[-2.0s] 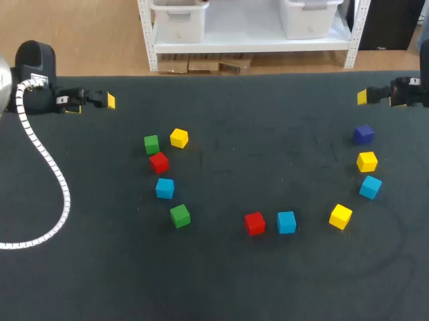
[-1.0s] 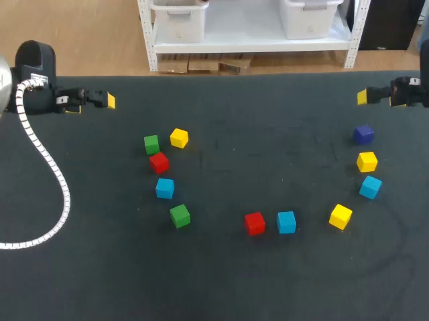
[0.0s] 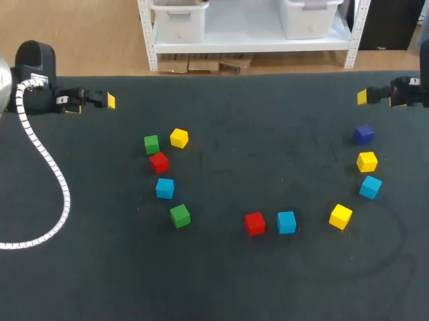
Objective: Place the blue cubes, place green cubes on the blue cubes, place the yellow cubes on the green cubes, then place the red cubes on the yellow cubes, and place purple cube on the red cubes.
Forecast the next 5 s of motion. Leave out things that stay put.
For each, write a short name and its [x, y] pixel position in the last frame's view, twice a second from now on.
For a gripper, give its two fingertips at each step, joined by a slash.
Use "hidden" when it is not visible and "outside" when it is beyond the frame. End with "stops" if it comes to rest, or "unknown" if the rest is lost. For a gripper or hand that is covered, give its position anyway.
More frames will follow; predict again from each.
blue cube: [371, 187] [371, 187] [371, 187] [371, 187] [371, 187] [371, 187] [371, 187] [371, 187] [371, 187] [371, 187] [367, 171]
robot's right gripper: [361, 101]/[391, 103] [361, 101]/[391, 103] [355, 107]/[386, 105] [349, 142]/[378, 124] [365, 173]/[397, 152] [364, 184]/[391, 160] [365, 190]/[384, 164] [363, 199]/[381, 174] [359, 201]/[376, 177] [366, 192]/[372, 184] [361, 186]/[367, 176]

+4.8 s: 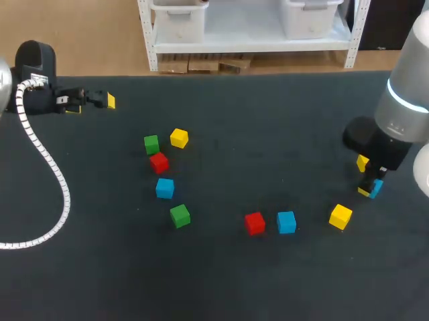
blue cube: [372, 187] [361, 148] [332, 149] [303, 149] [289, 157] [284, 163] [281, 162] stops
robot's right gripper: [366, 193]/[372, 183] [354, 160]/[357, 148] [327, 144]/[327, 132] [293, 150]/[292, 139] [288, 167]/[285, 157] [280, 170]/[279, 160] [278, 170]/[278, 160] [278, 171]/[277, 161] [278, 175]/[277, 155] [284, 161]/[286, 132] [299, 178]/[295, 145]

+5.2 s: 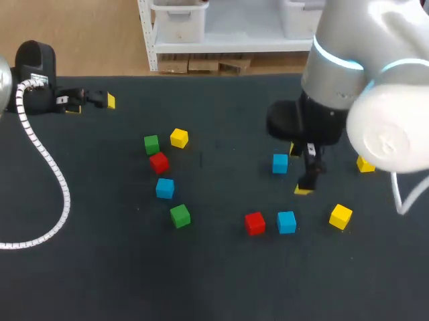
blue cube: [286, 223] [286, 223] [286, 223] [286, 223] [286, 223] [288, 217] [288, 187] [269, 178] [261, 172] [255, 169] [256, 164]
robot's right gripper: [301, 191]/[295, 156] [301, 225]/[293, 187] [296, 239]/[288, 202] [290, 240]/[284, 205] [288, 232]/[284, 210] [288, 223]/[287, 211] [287, 194]/[286, 181] [270, 185]/[268, 172] [262, 178]/[260, 167] [255, 175]/[254, 164] [255, 170]/[255, 159]

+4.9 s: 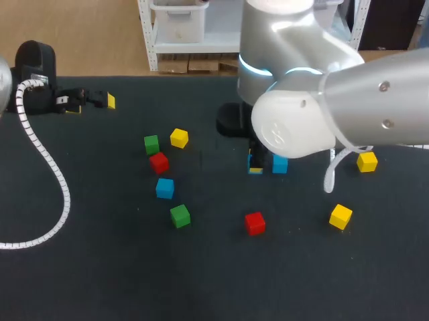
robot's right gripper: [255, 170]/[255, 160] [258, 165]/[258, 156] [262, 167]/[262, 157] [263, 168]/[263, 159] [262, 173]/[262, 154] [262, 170]/[263, 142] [273, 161]/[275, 132] [301, 154]/[307, 122] [323, 138]/[337, 107] [336, 131]/[353, 101] [344, 130]/[363, 101]

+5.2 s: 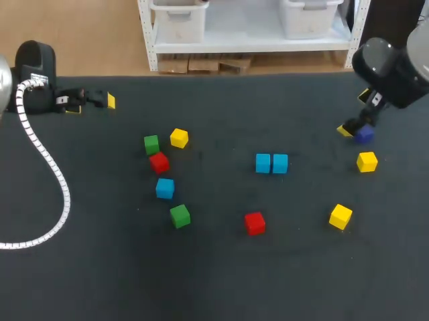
blue cube: [165, 189] [165, 189] [165, 189] [165, 189] [165, 189] [165, 189] [165, 189] [165, 189] [166, 188] [169, 184] [174, 177]
robot's left gripper: [79, 109]/[111, 105] [79, 109]/[111, 105] [87, 111]/[120, 116] [106, 112]/[132, 133] [136, 126]/[147, 156] [147, 148]/[146, 183] [159, 167]/[150, 202] [167, 171]/[155, 205] [168, 166]/[156, 198] [166, 172]/[161, 185] [168, 172]/[164, 182]

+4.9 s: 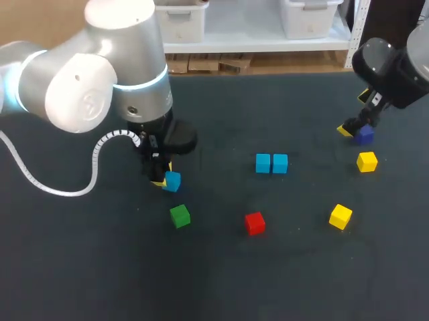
blue cube: [172, 181] [183, 161] [206, 156] [228, 163] [236, 164] [241, 163] [244, 162] [245, 164] stops
robot's left gripper: [167, 173]/[163, 183] [172, 156]/[171, 167] [197, 148]/[197, 158] [222, 155]/[222, 165] [231, 153]/[230, 163] [235, 156]/[235, 167] [238, 153]/[239, 163] [238, 155]/[239, 165] [239, 157]/[240, 168] [239, 158]/[240, 168] [238, 154]/[240, 172]

